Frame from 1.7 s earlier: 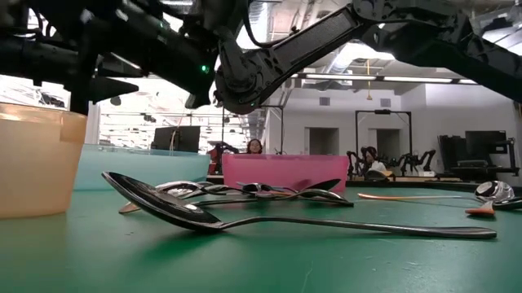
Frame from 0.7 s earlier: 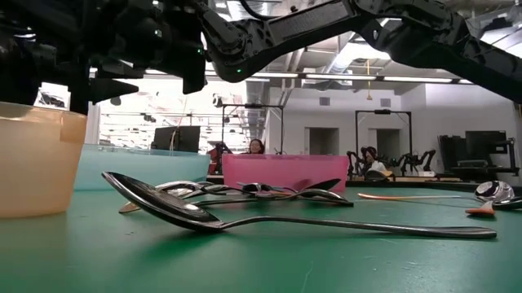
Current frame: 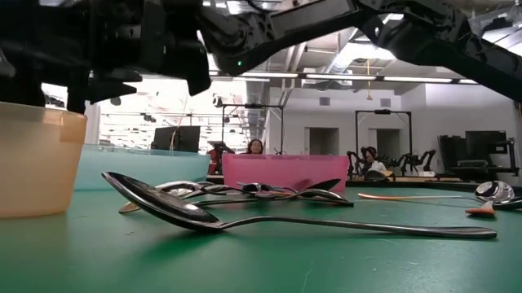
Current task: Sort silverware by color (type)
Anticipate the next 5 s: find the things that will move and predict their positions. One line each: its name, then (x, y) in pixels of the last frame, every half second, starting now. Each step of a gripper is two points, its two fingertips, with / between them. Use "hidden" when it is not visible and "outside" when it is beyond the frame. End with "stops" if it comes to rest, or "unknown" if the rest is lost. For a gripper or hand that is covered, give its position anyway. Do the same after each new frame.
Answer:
robot's left gripper: (138, 88)/(142, 79) (133, 34)/(136, 25) (128, 30)/(131, 21) (128, 32)/(131, 23) (128, 33)/(131, 23) (128, 36)/(131, 27) (128, 36)/(131, 27) (128, 37)/(131, 29) stops
robot's right gripper: outside outside outside outside (15, 123)/(15, 123) (23, 133)/(20, 130) (21, 128)/(8, 111) (27, 125)/(13, 104) (68, 62)/(62, 46) (200, 104)/(201, 101) (308, 146)/(308, 141)

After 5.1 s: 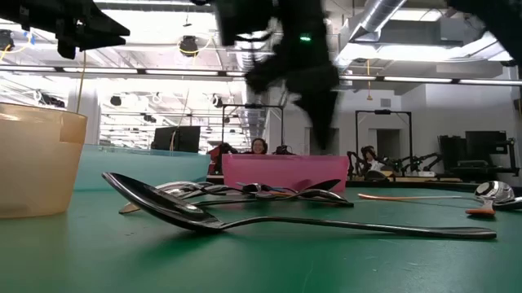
iridescent spoon with orange handle: (491, 199) (492, 199) (494, 199) (490, 201) (474, 203) (459, 201) (455, 200) (455, 200) (455, 200) (447, 201) (452, 201)
iridescent spoon with orange handle: (450, 200) (450, 200) (450, 200) (455, 201) (462, 201) stops
robot's left gripper: (126, 42)/(130, 34) (126, 42)/(130, 35) (126, 44)/(130, 35) (126, 44)/(130, 36) (126, 44)/(130, 36) (125, 45)/(130, 37) (125, 45)/(130, 38) (125, 45)/(130, 38) (125, 45)/(130, 38) (125, 45)/(130, 38) (123, 58)/(127, 53)
robot's right gripper: (331, 147)/(330, 142) (462, 138)/(446, 137) (514, 208)/(474, 200) (516, 226)/(471, 216) (454, 219)/(452, 218) (406, 198)/(406, 198) (356, 148)/(356, 148) (436, 161)/(432, 160) (472, 202)/(442, 197) (487, 208)/(456, 203) (457, 211)/(438, 199)

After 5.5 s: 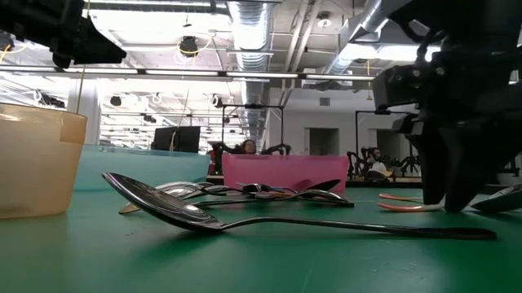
iridescent spoon with orange handle: (457, 202) (451, 195) (425, 180) (316, 129) (238, 102) (206, 110) (173, 118) (153, 122) hidden hidden hidden
robot's right gripper: (455, 232)/(435, 222) (448, 229)/(445, 228) (407, 193)/(406, 193) (335, 156)/(335, 156) (200, 38)/(200, 39) (169, 43)/(170, 44) (147, 91)/(148, 91) (149, 121)/(150, 121) (154, 140)/(155, 140) (157, 149)/(158, 149) (156, 150)/(159, 150)

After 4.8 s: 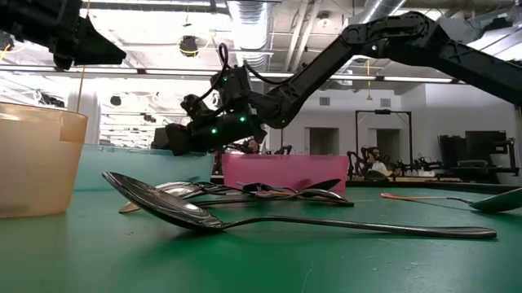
robot's right gripper: (157, 150)/(158, 150) (155, 132)/(161, 133) (188, 84)/(193, 87) (282, 87)/(287, 90) (371, 96)/(375, 97) (397, 120)/(405, 124) (315, 55)/(321, 74) (290, 48)/(295, 65) (284, 66)/(289, 80) (292, 113)/(299, 122) (276, 131)/(282, 138)

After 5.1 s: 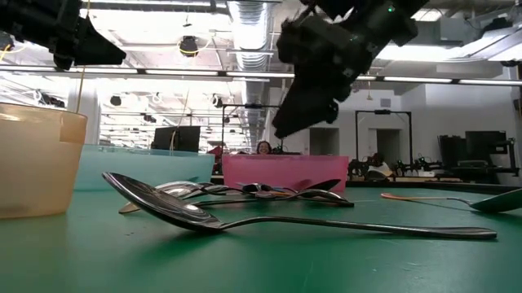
silver spoon: (292, 195) (292, 195) (292, 195) (292, 195) (292, 195) (294, 195) (299, 195) (297, 187) (302, 159) (280, 133) (277, 130)
dark metal spoon: (273, 199) (273, 199) (273, 199) (273, 199) (273, 199) (274, 199) (277, 199) (294, 197) (300, 196) stops
robot's right gripper: (271, 126)/(275, 136) (271, 141)/(267, 150) (251, 144)/(267, 159) (244, 151)/(263, 165) (246, 151)/(266, 163) (252, 189)/(275, 196) (266, 199)/(282, 203) (275, 201)/(276, 202) (275, 164)/(275, 165) (252, 132)/(253, 133) (249, 128)/(250, 129)

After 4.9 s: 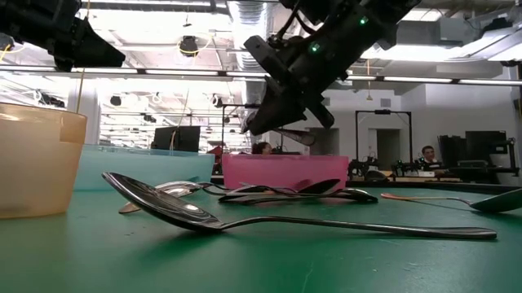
silver spoon: (278, 130) (273, 127) (273, 127) (273, 120) (272, 112) (277, 134) (282, 155) (287, 160) hidden hidden hidden
robot's right gripper: (251, 130)/(251, 131) (247, 126)/(248, 127) (247, 126)/(247, 127) (223, 92)/(224, 92) (255, 113)/(255, 113) (259, 154)/(259, 154) (263, 164)/(263, 164) (267, 170)/(267, 169) (267, 171)/(269, 170) (268, 151)/(272, 150) (282, 85)/(286, 86)

